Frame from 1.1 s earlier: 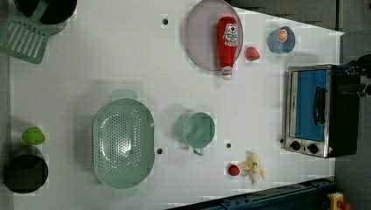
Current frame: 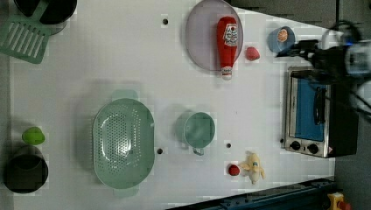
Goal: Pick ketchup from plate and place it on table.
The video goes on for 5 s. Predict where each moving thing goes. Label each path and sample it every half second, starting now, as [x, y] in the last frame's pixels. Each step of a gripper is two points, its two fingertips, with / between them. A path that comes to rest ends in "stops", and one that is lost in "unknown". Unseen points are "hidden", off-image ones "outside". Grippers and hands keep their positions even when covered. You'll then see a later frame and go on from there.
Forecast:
red ketchup bottle: [227, 45] [227, 45] [227, 44] [226, 41] [227, 39] [233, 40] [257, 42] [284, 56] [286, 86] [260, 105] [245, 105]
black robot gripper: [276, 56]/[286, 50] [242, 52]/[249, 49] [225, 46]/[229, 45] [221, 43]/[225, 42] [218, 42]/[221, 42] [220, 44]/[224, 44] [243, 45]/[247, 44] [268, 59]/[272, 57] [271, 88]/[275, 86] [252, 104]/[257, 103] [246, 100]/[251, 99]

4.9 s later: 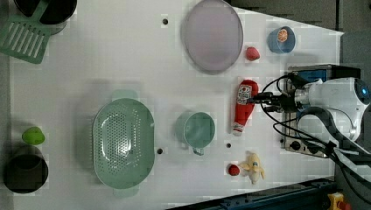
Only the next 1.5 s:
black robot gripper: [246, 101]/[251, 100] [257, 98]/[261, 94] [316, 100]/[315, 80] [350, 100]/[345, 73]

